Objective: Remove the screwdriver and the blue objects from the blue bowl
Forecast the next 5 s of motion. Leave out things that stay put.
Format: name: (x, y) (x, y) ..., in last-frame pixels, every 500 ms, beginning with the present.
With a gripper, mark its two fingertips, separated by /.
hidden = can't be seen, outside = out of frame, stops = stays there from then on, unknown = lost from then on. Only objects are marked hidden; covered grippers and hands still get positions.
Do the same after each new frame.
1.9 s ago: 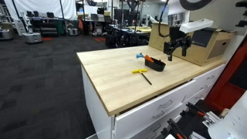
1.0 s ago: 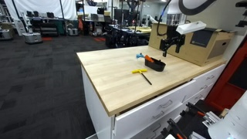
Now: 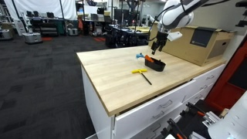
orange-handled screwdriver: (152, 61) (152, 61) (152, 61) (153, 60) (153, 59) (153, 52) (156, 60) (158, 66) (159, 72) (158, 75) (157, 74)
gripper: (160, 51)/(154, 54) (154, 56)/(149, 59) (152, 59)/(149, 61) (150, 59)/(149, 60) (151, 56)/(149, 57) (150, 47)/(148, 48) (148, 53)/(146, 54) (156, 63)/(153, 64) (158, 70)/(155, 71) (156, 72)/(153, 72) (156, 70)/(150, 71)

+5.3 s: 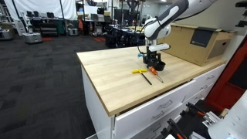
gripper: (156, 66)/(148, 68) (157, 55)/(148, 57) (155, 49)/(148, 52) (151, 49)/(146, 52) (149, 53)/(144, 57) (148, 55)/(144, 58) (146, 57)/(144, 58) (145, 57)/(144, 57) (145, 50)/(145, 50) (149, 43)/(148, 44) (144, 51)/(143, 51)

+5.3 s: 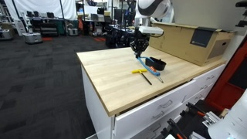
blue rope piece: (147, 68) (139, 78) (138, 83) (134, 82) stops
gripper: (139, 58)/(137, 58) (134, 68)/(133, 68) (134, 71)/(132, 72) (136, 62)/(128, 64) (143, 47)/(132, 49) (144, 45)/(134, 48) (143, 44)/(134, 47) (145, 47)/(139, 50) (145, 49)/(140, 53) (146, 52)/(142, 56) (147, 54)/(144, 58)

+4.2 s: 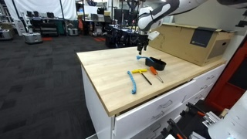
blue rope piece: (148, 59) (148, 59) (148, 59) (148, 59) (148, 58) (149, 54) (142, 51) (134, 56) (130, 67) (127, 79) (125, 83)
gripper: (145, 50)/(141, 54) (146, 53)/(144, 57) (146, 55)/(144, 59) (145, 58)/(144, 60) (144, 58)/(144, 58) (145, 51)/(144, 51) (140, 45)/(140, 45) (123, 48)/(122, 48) (117, 58)/(116, 58) (122, 70)/(120, 70) (127, 71)/(119, 72)

